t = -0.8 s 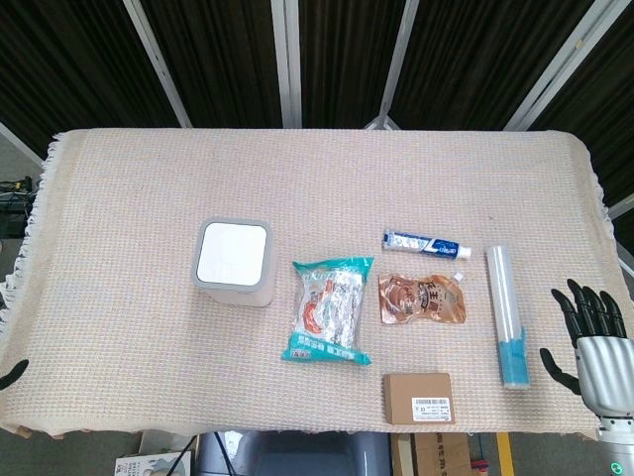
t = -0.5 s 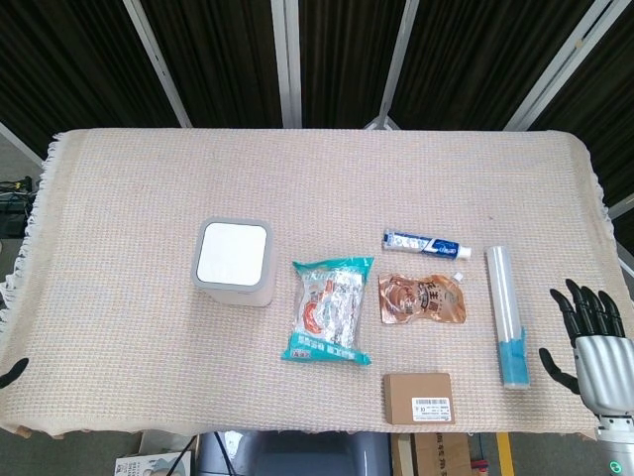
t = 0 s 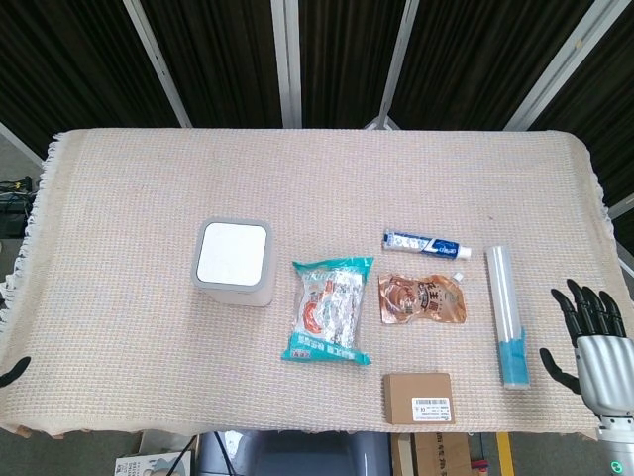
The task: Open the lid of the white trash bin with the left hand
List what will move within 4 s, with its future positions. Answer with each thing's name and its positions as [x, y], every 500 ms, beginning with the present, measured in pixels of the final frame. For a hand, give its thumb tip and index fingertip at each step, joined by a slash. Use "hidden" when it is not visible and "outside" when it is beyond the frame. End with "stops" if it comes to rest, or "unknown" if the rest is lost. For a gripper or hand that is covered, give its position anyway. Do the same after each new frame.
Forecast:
white trash bin lid: [232, 254] [232, 254] [232, 254] [232, 254] [232, 254] [233, 254] [233, 254] [230, 244] [233, 219]
left robot hand: [28, 359]/[2, 297] [65, 313]/[66, 267] [135, 280]/[153, 250] [186, 280]/[206, 257] [209, 290]/[229, 269] [214, 292]/[234, 272] [215, 291]/[234, 271] [204, 289]/[222, 262] [169, 308]/[185, 257]

